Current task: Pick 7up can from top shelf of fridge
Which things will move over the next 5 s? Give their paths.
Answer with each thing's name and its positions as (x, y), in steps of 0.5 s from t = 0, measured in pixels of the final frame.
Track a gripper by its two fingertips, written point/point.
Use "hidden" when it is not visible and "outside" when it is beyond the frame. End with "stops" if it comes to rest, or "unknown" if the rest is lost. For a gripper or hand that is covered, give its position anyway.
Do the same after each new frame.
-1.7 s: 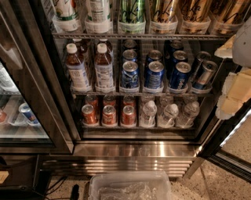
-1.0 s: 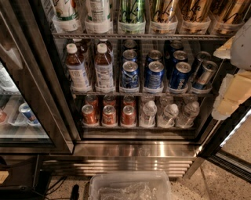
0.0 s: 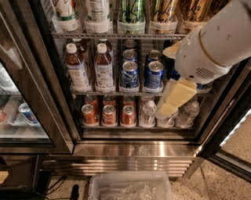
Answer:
robot gripper with yellow fingers: (158, 117)/(163, 53) (148, 116)/(154, 52) (138, 114)/(145, 51) (113, 109)/(131, 47) (93, 97)/(121, 38) (91, 91)/(123, 29) (87, 87)/(122, 26) (74, 79)/(117, 22) (64, 63)/(119, 16) (62, 53)/(125, 13) (62, 52)/(126, 13)

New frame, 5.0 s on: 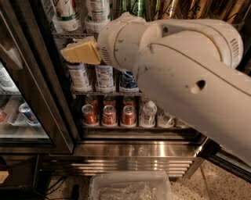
robot gripper with yellow fingers: (62, 52)/(126, 13) (61, 47)/(125, 9) (64, 44)/(128, 6) (69, 42)/(133, 3) (73, 41)/(138, 0) (73, 41)/(142, 1) (73, 42)/(146, 3) (71, 39)/(147, 4) (65, 30)/(141, 5) (60, 23)/(134, 5) (60, 19)/(123, 3)

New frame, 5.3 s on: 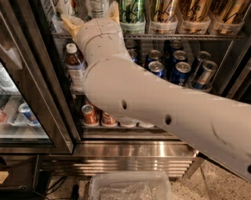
robot gripper with yellow fingers: (62, 16)/(115, 2) (62, 16)/(117, 1) (63, 15)/(117, 0) (66, 13)/(115, 0) (69, 12)/(115, 0) (71, 9)/(114, 0) (71, 7)/(115, 0) (78, 4)/(115, 0) (80, 3)/(114, 0) stops

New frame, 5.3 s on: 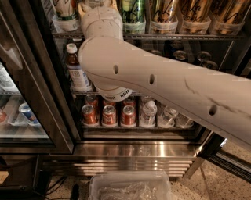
white and green 7up can: (98, 9) (99, 5) (100, 1) (99, 1) (105, 3) (113, 7) (126, 9) (137, 7) (144, 5) (137, 5) (139, 18)
robot gripper with yellow fingers: (81, 2)/(113, 0) (82, 1)/(115, 0) (83, 0)/(116, 0) (82, 0)/(116, 0) (86, 1)/(121, 0) (93, 3)/(130, 0) (105, 10)/(142, 4) (119, 7)/(149, 2) (128, 2)/(149, 0) (119, 2)/(140, 0) (121, 15)/(138, 9)

